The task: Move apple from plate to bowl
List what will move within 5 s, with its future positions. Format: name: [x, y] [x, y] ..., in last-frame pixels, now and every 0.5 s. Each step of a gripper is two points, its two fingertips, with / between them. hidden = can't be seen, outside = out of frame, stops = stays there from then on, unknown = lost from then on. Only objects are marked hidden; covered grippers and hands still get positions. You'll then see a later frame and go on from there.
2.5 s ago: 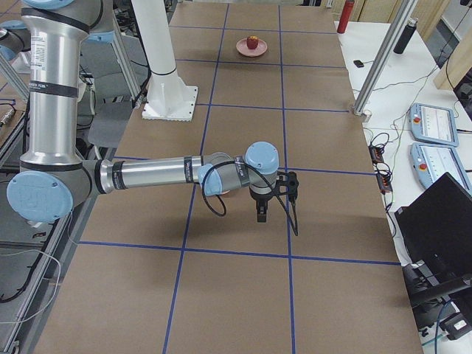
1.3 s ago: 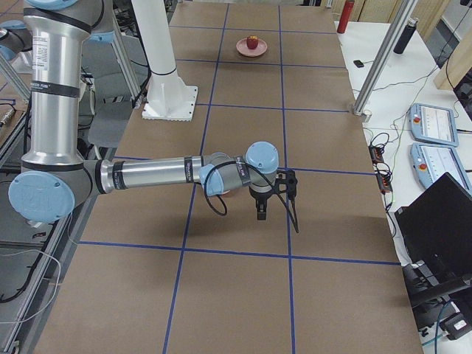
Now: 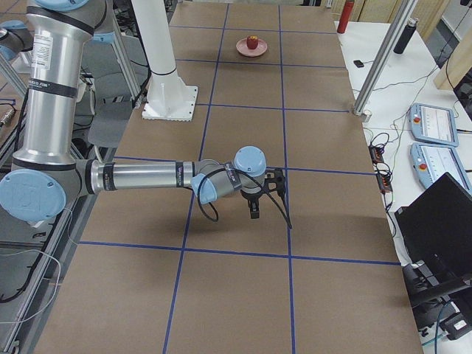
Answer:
pink bowl: [220, 183] [220, 183] [220, 183] [220, 183] [220, 183] [220, 183] [230, 167] [244, 146] [258, 125] [273, 109] [281, 101]
robot's right gripper: [251, 190]/[254, 213] [249, 189]/[252, 212] [248, 182]/[249, 204] [237, 175]/[236, 195] [224, 181]/[223, 199] [221, 185]/[220, 199] [218, 192]/[218, 193] [220, 177]/[220, 178] [253, 138]/[253, 138] [276, 109]/[276, 110] [279, 109]/[278, 109]

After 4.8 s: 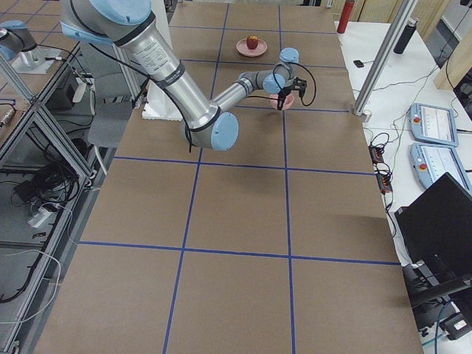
red apple: [252, 42] [252, 42] [252, 42] [252, 42] [252, 42] [252, 42] [252, 42] [252, 42] [253, 44] [258, 52] [263, 61]
robot's left gripper: outside outside outside/[257, 0] [256, 15]/[255, 22] [252, 28]/[250, 35] [252, 32]/[249, 38] [255, 36]/[253, 42] [255, 37]/[253, 43] [253, 38]/[251, 44] [253, 37]/[251, 43] [258, 44]/[256, 52]
robot's right gripper: [279, 108]/[279, 109] [278, 108]/[277, 109] [280, 102]/[279, 108] [284, 105]/[280, 121] [280, 113]/[278, 130] [281, 116]/[278, 133] [281, 117]/[278, 134] [280, 117]/[277, 134] [280, 117]/[277, 134] [282, 117]/[279, 134] [276, 134]/[274, 153]

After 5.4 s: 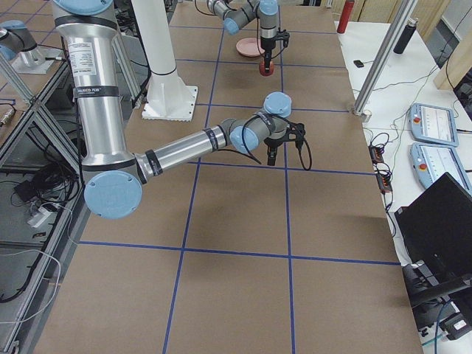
red apple: [266, 68] [278, 84] [280, 89] [280, 92] [280, 95] [279, 100] stops
robot's left gripper: [268, 62]/[267, 71] [281, 80]/[281, 89] [279, 90]/[280, 99] [279, 91]/[279, 100] [279, 91]/[280, 100] [279, 89]/[280, 100] [273, 72]/[272, 81] [269, 34]/[265, 41] [270, 6]/[265, 12] [268, 2]/[264, 7] [268, 2]/[265, 8]
robot's right gripper: [273, 142]/[271, 162] [273, 144]/[271, 164] [273, 144]/[271, 163] [272, 144]/[271, 164] [272, 144]/[271, 164] [273, 144]/[271, 163] [273, 145]/[272, 164] [278, 161]/[278, 182] [277, 169]/[279, 191] [272, 172]/[274, 194] [271, 173]/[273, 194]

